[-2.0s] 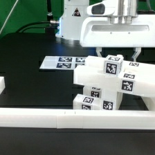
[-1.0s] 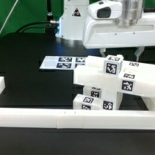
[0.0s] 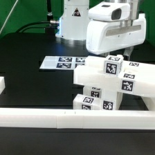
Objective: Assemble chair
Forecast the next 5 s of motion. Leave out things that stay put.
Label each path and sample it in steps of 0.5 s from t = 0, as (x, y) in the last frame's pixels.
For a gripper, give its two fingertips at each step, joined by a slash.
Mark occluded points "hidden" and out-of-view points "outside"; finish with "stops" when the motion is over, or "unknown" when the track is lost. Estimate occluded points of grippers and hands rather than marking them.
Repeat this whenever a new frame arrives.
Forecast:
gripper: (109, 67)/(124, 62) (111, 68)/(127, 64) (118, 68)/(132, 63) (109, 69)/(123, 65) (109, 70)/(124, 66) (111, 74)/(126, 70) (109, 77)/(123, 72) (113, 75)/(119, 73) (113, 66)/(119, 64) (112, 46)/(119, 44) (111, 48)/(118, 46)

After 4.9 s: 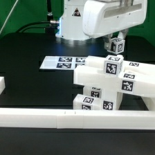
white cube nut with tags: (116, 46) (125, 44) (123, 45) (122, 47) (121, 48) (121, 48) (122, 48) (121, 48) (122, 49) (120, 51) (119, 53)
gripper: (112, 48)/(119, 46) (118, 47)/(126, 44) (117, 48)/(124, 45) (113, 50)/(121, 47) (114, 51)/(122, 48) (113, 51)/(121, 49) (114, 51)/(122, 49) (114, 51)/(122, 49) (114, 52)/(123, 50) (112, 55)/(120, 53) (112, 56)/(120, 53)

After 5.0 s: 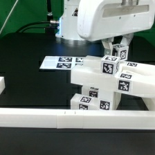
gripper: (112, 56)/(120, 53) (112, 56)/(120, 53) (110, 55)/(122, 54) (110, 54)/(123, 55) (112, 54)/(124, 56) (114, 55)/(124, 57) (106, 55)/(132, 58) (103, 55)/(133, 55) (103, 56)/(130, 54) (110, 56)/(122, 54) (111, 55)/(123, 55)

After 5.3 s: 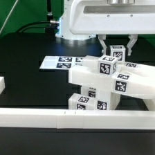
gripper: (110, 55)/(123, 55) (111, 55)/(124, 56) (112, 55)/(123, 56) (116, 55)/(124, 57) (109, 54)/(130, 58) (106, 55)/(135, 57) (105, 56)/(136, 56) (112, 57)/(126, 57) (113, 57)/(126, 57) (112, 57)/(125, 58) (114, 57)/(125, 58)

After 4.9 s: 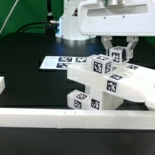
white cube nut with tags: (119, 55) (120, 55) (120, 55) (121, 56) (121, 56) (121, 56) (121, 56) (123, 56) (124, 56) stops
gripper: (114, 57)/(125, 58) (116, 57)/(124, 58) (111, 56)/(133, 59) (107, 56)/(137, 58) (107, 56)/(138, 56) (111, 57)/(129, 56) (114, 57)/(127, 56) (116, 56)/(130, 57) (118, 56)/(131, 58) (115, 56)/(140, 59) (113, 56)/(142, 58)

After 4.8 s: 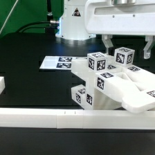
white cube nut with tags: (124, 56) (124, 56) (124, 56) (124, 56) (124, 57) (123, 57) (123, 57) (125, 57) (127, 57) (128, 57) (128, 57)
white partly assembled chair: (113, 83) (113, 83) (113, 83) (113, 83) (112, 83) (112, 83) (112, 83) (114, 83) (115, 82) (116, 82) (116, 82)
gripper: (114, 55)/(141, 58) (111, 55)/(143, 56) (112, 55)/(142, 54) (112, 57)/(138, 55) (114, 57)/(131, 55) (117, 57)/(128, 56) (116, 56)/(130, 56) (118, 55)/(132, 56) (119, 55)/(132, 56) (122, 55)/(133, 56) (118, 54)/(139, 57)

